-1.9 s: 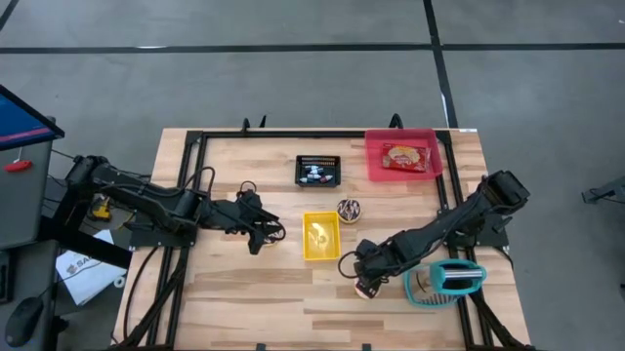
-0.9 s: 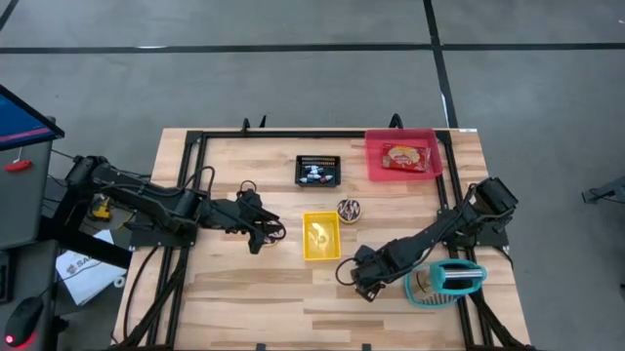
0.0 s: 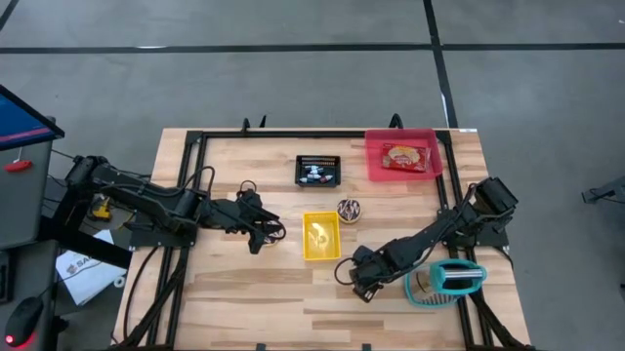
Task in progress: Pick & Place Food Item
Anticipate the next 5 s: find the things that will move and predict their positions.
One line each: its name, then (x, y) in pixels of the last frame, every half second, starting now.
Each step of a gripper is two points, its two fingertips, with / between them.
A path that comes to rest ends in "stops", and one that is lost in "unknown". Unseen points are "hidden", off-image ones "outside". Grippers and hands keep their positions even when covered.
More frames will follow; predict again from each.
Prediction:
pink frosted donut: (367, 288) (365, 286) (362, 286) (343, 266) (327, 247) (324, 227) (322, 221) (321, 223) stops
robot's right gripper: (367, 283)/(373, 275) (366, 281)/(371, 274) (363, 281)/(367, 275) (345, 272)/(350, 267) (328, 240)/(333, 234) (328, 221)/(332, 216) (324, 223)/(328, 218) stops

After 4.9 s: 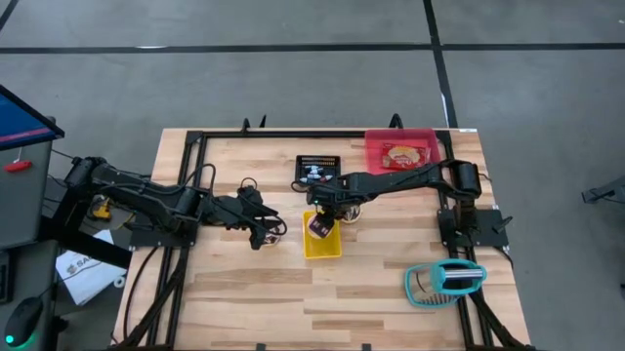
robot's right gripper: (321, 224)/(327, 216) (320, 223)/(327, 215) (337, 212)/(344, 203) (347, 207)/(355, 200) (350, 203)/(359, 197) (350, 210)/(359, 204) (349, 207)/(358, 202) (349, 207)/(357, 202) (353, 212)/(362, 207) (350, 211)/(358, 206) (352, 209)/(357, 207)

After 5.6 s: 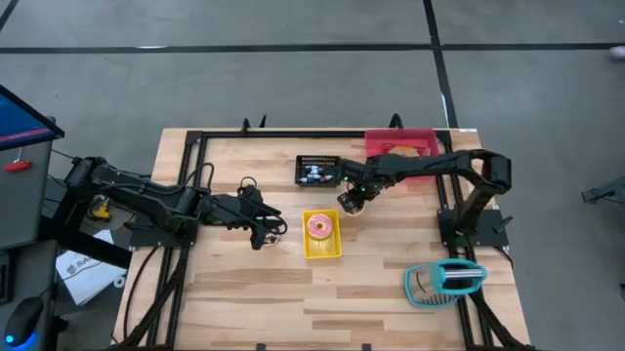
chocolate striped donut: (353, 204) (342, 212) (321, 226) (322, 230) (322, 232) (321, 231) stops
robot's left gripper: (281, 213)/(284, 221) (281, 213)/(284, 222) (282, 212)/(285, 221) (281, 212)/(284, 221) (281, 213)/(284, 221) (281, 213)/(284, 221) (281, 212)/(284, 221) (281, 212)/(284, 221) (281, 213)/(284, 222) (276, 214)/(279, 223) (254, 217)/(259, 224)
robot's right gripper: (355, 202)/(360, 199) (347, 206)/(352, 204) (329, 217)/(333, 214) (327, 227)/(331, 224) (325, 226)/(329, 222) (324, 228)/(331, 221) (325, 230)/(332, 223) (321, 223)/(329, 217) (321, 223)/(329, 217) (324, 210)/(332, 204) (334, 200)/(343, 194)

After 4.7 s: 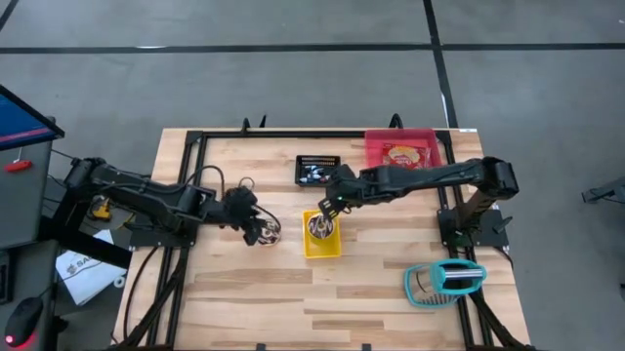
pale drizzled donut: (269, 234) (269, 234) (272, 234) (277, 232) (282, 231) (286, 229) (303, 235) (320, 241) (323, 241) (323, 246) (324, 247)
robot's left gripper: (264, 213)/(269, 221) (253, 223)/(260, 232) (261, 223)/(267, 232) (264, 219)/(271, 228) (267, 223)/(272, 230) (284, 219)/(285, 220) (299, 222)/(300, 225) (320, 227)/(321, 229) (320, 226)/(321, 229) (321, 234)/(322, 237) (319, 230)/(322, 238)
robot's right gripper: (329, 200)/(338, 194) (335, 202)/(343, 196) (338, 210)/(347, 204) (338, 211)/(347, 205) (337, 212)/(346, 206) (343, 212)/(352, 206) (367, 196)/(378, 192) (375, 200)/(385, 195) (382, 202)/(393, 197) (387, 204)/(398, 199) (389, 205)/(400, 200)

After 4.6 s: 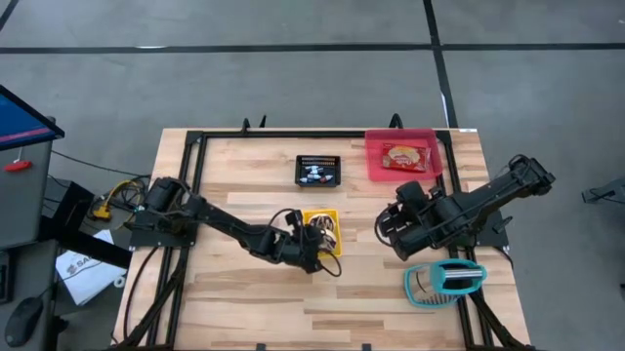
robot's left gripper: (320, 233)/(322, 237) (318, 229)/(321, 238) (317, 227)/(320, 238) (316, 220)/(320, 233) (285, 207)/(289, 217) (257, 184)/(258, 193) (253, 203)/(253, 213) (247, 200)/(246, 210) (252, 205)/(252, 214) stops
robot's right gripper: (388, 204)/(399, 199) (389, 205)/(400, 200) (389, 205)/(399, 199) (388, 207)/(399, 201) (391, 204)/(401, 199) (392, 192)/(401, 189) (377, 187)/(386, 184) (378, 176)/(388, 174) (359, 176)/(368, 169) (345, 183)/(345, 171) (394, 198)/(392, 188)

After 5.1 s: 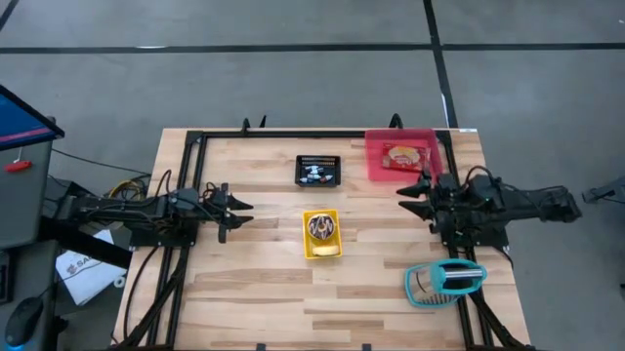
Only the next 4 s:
robot's right gripper: (398, 201)/(396, 191) (396, 211)/(394, 201) stops

